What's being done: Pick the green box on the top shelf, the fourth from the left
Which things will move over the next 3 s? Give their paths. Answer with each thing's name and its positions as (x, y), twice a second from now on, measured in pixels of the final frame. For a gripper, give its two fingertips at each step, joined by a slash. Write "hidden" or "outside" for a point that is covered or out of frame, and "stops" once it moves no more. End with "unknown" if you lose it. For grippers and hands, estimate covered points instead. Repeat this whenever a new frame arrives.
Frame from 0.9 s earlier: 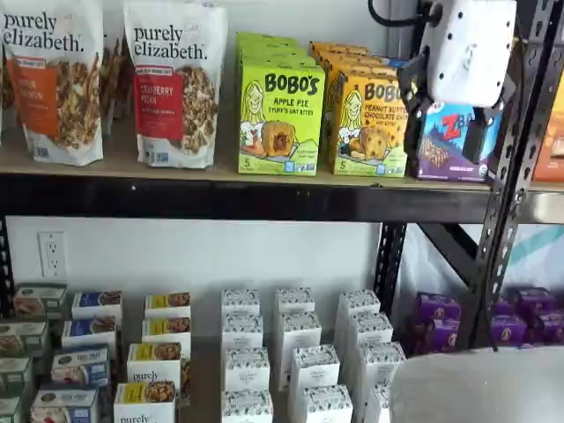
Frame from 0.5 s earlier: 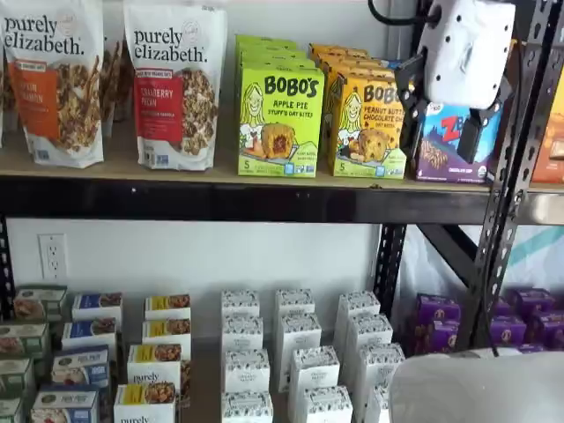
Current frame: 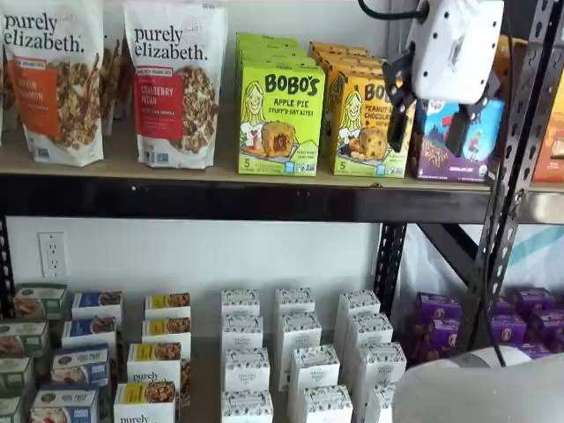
white gripper with black fingers: (394, 150)/(456, 156) (374, 138)/(434, 143) (353, 123)/(413, 128) (335, 108)/(393, 114) (320, 95)/(378, 101) (303, 79)/(359, 86) (285, 63)/(340, 73)

